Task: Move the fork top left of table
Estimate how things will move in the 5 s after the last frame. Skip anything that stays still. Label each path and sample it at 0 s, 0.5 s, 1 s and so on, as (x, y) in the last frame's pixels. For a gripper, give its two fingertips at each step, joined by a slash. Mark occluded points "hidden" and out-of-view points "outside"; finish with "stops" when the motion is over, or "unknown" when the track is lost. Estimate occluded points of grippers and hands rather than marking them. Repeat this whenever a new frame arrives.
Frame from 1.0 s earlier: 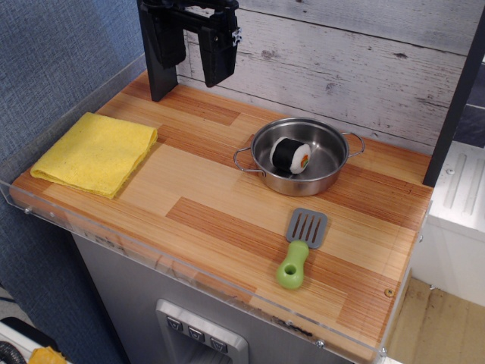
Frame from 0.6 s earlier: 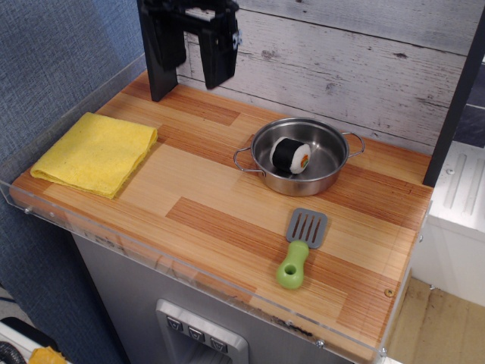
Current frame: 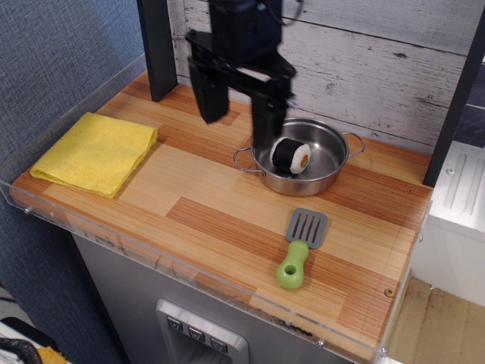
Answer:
grey slotted spatula with green handle: (302, 246) (302, 246) (302, 246) (302, 246) (302, 246) (312, 244) (300, 215) (253, 125) (198, 53) (196, 80) (196, 105)
black robot gripper: (213, 120)/(264, 145) (215, 182)/(269, 212) (251, 227)/(309, 260) (270, 252)/(327, 285) (272, 271)/(323, 303) (287, 269)/(317, 288) (274, 242)/(304, 260) (229, 147)/(256, 161) (176, 70)/(199, 80) (173, 96)/(196, 106) (173, 120)/(196, 130)

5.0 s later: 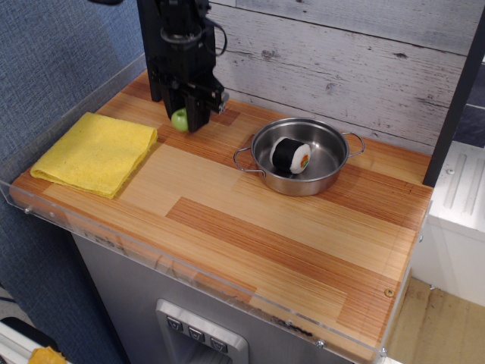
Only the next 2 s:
grey slotted spatula with green handle: (196, 105) (199, 117) stops
black robot gripper: (173, 120)/(196, 130) (175, 132)/(199, 142) (175, 98)/(211, 115) (211, 76)/(255, 90) (228, 83)/(280, 107)

